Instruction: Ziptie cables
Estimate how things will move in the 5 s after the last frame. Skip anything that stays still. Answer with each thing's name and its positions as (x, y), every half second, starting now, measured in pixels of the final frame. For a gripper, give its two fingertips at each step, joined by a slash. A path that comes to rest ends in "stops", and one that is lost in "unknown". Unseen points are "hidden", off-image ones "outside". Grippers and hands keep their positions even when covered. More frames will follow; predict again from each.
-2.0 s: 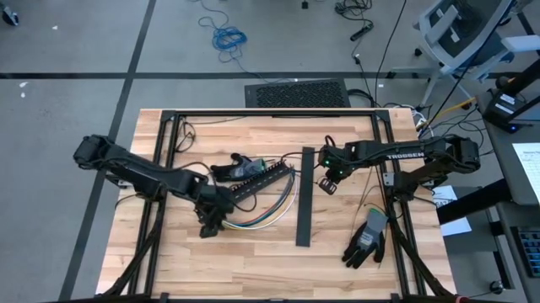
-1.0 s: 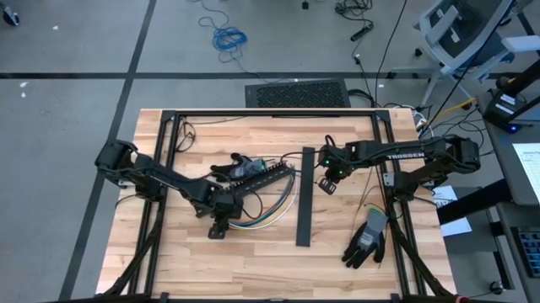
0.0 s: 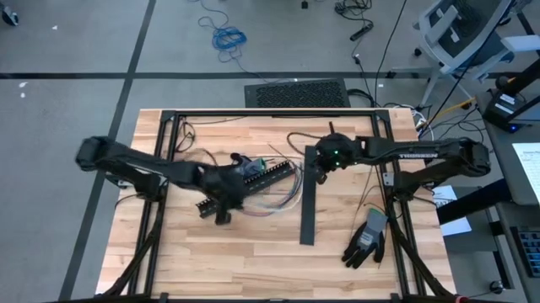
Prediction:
bundle of colored cables: (274, 196) (255, 136) (229, 126) (266, 120) (271, 119) (273, 118) (273, 117) (273, 116) (276, 118) (281, 120) (284, 129)
black zip tie: (303, 162) (302, 134) (300, 133) (286, 126) (281, 123) (278, 120) (279, 118) (280, 117) (282, 117) (284, 118) (287, 122)
robot's left gripper: (244, 204)/(244, 205) (236, 137)/(237, 138) (234, 110)/(234, 110) (259, 100)/(258, 100) (266, 99)/(265, 98) (270, 97)/(270, 96) (275, 94)/(274, 93) (275, 94)/(275, 94) (283, 99)/(282, 98) (288, 107)/(287, 107) (292, 111)/(291, 110)
robot's right gripper: (310, 164)/(310, 164) (317, 145)/(317, 145) (306, 136)/(306, 136) (295, 124)/(295, 124) (286, 122)/(286, 122) (283, 117)/(283, 117) (286, 111)/(286, 111) (289, 109)/(289, 109) (291, 106)/(291, 106) (289, 108)/(289, 108) (290, 112)/(290, 112)

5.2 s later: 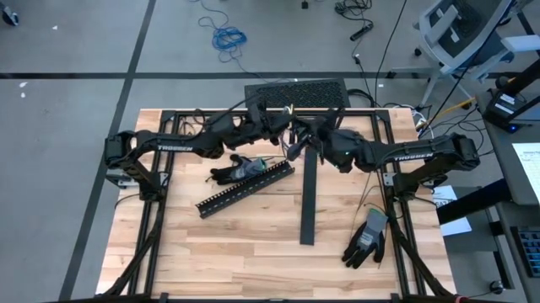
bundle of colored cables: (287, 133) (286, 145) (285, 150) (286, 152) (285, 152) (285, 152) (285, 151) (284, 149) (284, 148) (281, 142) (279, 137)
black zip tie: (289, 125) (291, 140) (290, 152) (290, 156) (291, 156) (292, 154) (297, 149) (301, 144) (305, 139) (288, 140) (272, 142)
robot's left gripper: (296, 120)/(296, 119) (296, 136)/(296, 136) (293, 153)/(293, 152) (293, 157)/(294, 156) (292, 151)/(292, 149) (291, 150)/(292, 149) (290, 146)/(291, 145) (288, 139)/(288, 138) (289, 140)/(289, 139) (288, 129)/(288, 128) (274, 105)/(274, 104)
robot's right gripper: (290, 117)/(290, 117) (292, 137)/(292, 137) (287, 156)/(287, 156) (286, 164)/(287, 163) (286, 168)/(291, 164) (287, 162)/(294, 157) (292, 162)/(298, 157) (307, 169)/(312, 163) (321, 134)/(328, 129) (340, 135)/(347, 132) (301, 131)/(307, 128)

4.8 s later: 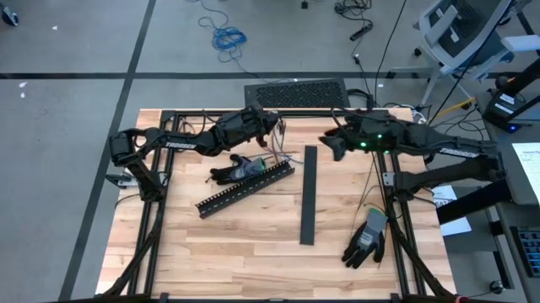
bundle of colored cables: (279, 139) (278, 134) (277, 129) (276, 125) (277, 125) (278, 125) (278, 125) (278, 125) (279, 126) (281, 128) (287, 135)
black zip tie: (274, 141) (269, 142) (264, 143) stops
black zip tie: (275, 151) (277, 147) (279, 143) (281, 139) (282, 139) (282, 141) (282, 142) (283, 141) (282, 144) (282, 155) (298, 170)
robot's left gripper: (280, 114)/(280, 113) (277, 104)/(276, 103) (281, 109)/(281, 108) (282, 111)/(283, 110) (282, 111)/(282, 110) (284, 113)/(283, 112) (284, 113)/(284, 112) (285, 115)/(285, 114) (285, 114)/(284, 113) (283, 110)/(283, 110) (284, 104)/(284, 103)
robot's right gripper: (318, 137)/(323, 133) (281, 135)/(288, 132) (285, 130)/(292, 126) (283, 134)/(289, 130) (282, 137)/(287, 134) (280, 139)/(285, 135) (280, 133)/(286, 130) (281, 130)/(287, 128) (282, 131)/(285, 130) (283, 133)/(284, 132) (298, 151)/(299, 151)

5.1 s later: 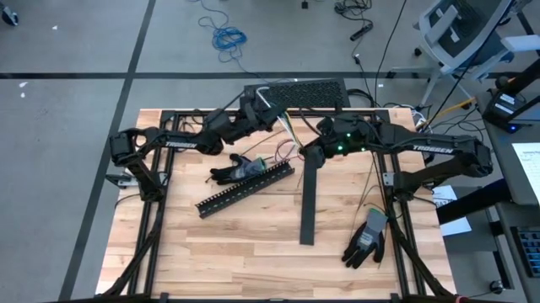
bundle of colored cables: (289, 136) (288, 145) (294, 153) (301, 161) (293, 178) (284, 185) (281, 185) stops
flat black duct cover: (309, 194) (309, 194) (317, 193) (326, 192) stops
black zip tie: (301, 173) (336, 195) (331, 197) (325, 198) (322, 198) (318, 201) (311, 203) (303, 204) (296, 205) (295, 208) (296, 210)
robot's left gripper: (285, 105)/(284, 104) (261, 84)/(258, 83) (242, 59)/(238, 59) (251, 57)/(248, 56) (276, 113)/(269, 114) (284, 166)/(281, 169) (285, 166)/(283, 175) (285, 166)/(282, 178) (281, 173)/(278, 185) (282, 167)/(279, 179) (282, 178)/(282, 179)
robot's right gripper: (301, 152)/(301, 152) (330, 182)/(330, 181) (358, 190)/(359, 190) (342, 171)/(343, 170) (321, 180)/(321, 179) (314, 182)/(314, 181) (307, 182)/(307, 181) (300, 181)/(300, 180) (292, 183)/(292, 182) (292, 186)/(292, 185) (294, 189)/(294, 188)

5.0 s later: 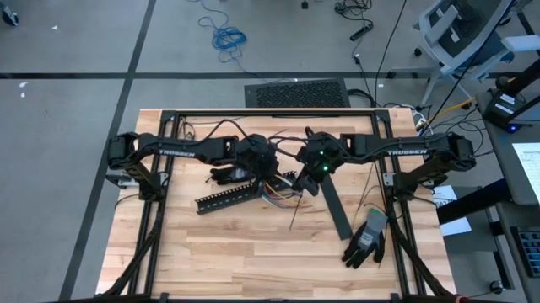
bundle of colored cables: (279, 188) (284, 188) (286, 189) (286, 189) (287, 188) (290, 181) (288, 155) (289, 149) stops
black zip tie: (296, 210) (293, 211) (292, 203) (297, 194) (300, 185) (303, 179) (303, 155) (304, 143) stops
robot's left gripper: (282, 178)/(282, 179) (293, 172)/(293, 172) (297, 171)/(297, 172) (298, 175)/(297, 176) (298, 177)/(298, 177) (302, 173)/(302, 174) (301, 140)/(301, 141) (301, 131)/(301, 131) stops
robot's right gripper: (294, 189)/(294, 188) (294, 185)/(294, 184) (297, 180)/(297, 179) (297, 179)/(296, 176) (299, 170)/(298, 167) (300, 151)/(296, 145) (316, 127)/(319, 118) (296, 122)/(301, 112) (294, 129)/(298, 118) (292, 122)/(296, 112) (289, 122)/(293, 114)

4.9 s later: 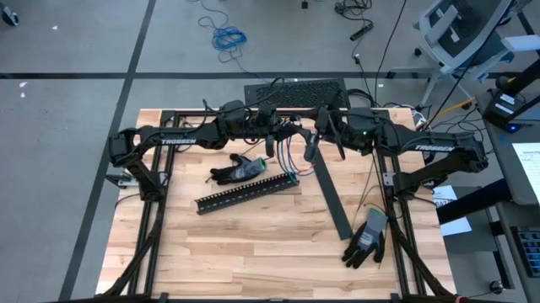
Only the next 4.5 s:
bundle of colored cables: (291, 149) (291, 149) (286, 143) (295, 142) (259, 141) (234, 178) (247, 213) (228, 216) (235, 219) (251, 224)
black zip tie: (305, 139) (305, 139) (288, 132) (291, 134) (260, 139) (243, 166) (252, 202) (243, 211) (272, 215) (305, 214)
robot's left gripper: (301, 128)/(301, 128) (301, 127)/(301, 128) (291, 124)/(291, 130) (271, 107)/(273, 117) (198, 64)/(206, 74) (170, 64)/(179, 73) (174, 69)/(183, 78) (173, 67)/(182, 75) (179, 67)/(188, 76) (186, 76)/(194, 85)
robot's right gripper: (289, 123)/(293, 114) (291, 118)/(291, 117) (298, 116)/(298, 115) (300, 116)/(301, 115) (267, 114)/(267, 113) (248, 131)/(248, 130) (254, 181)/(254, 180) (223, 174)/(223, 173) (287, 199)/(288, 198) (299, 213)/(304, 202)

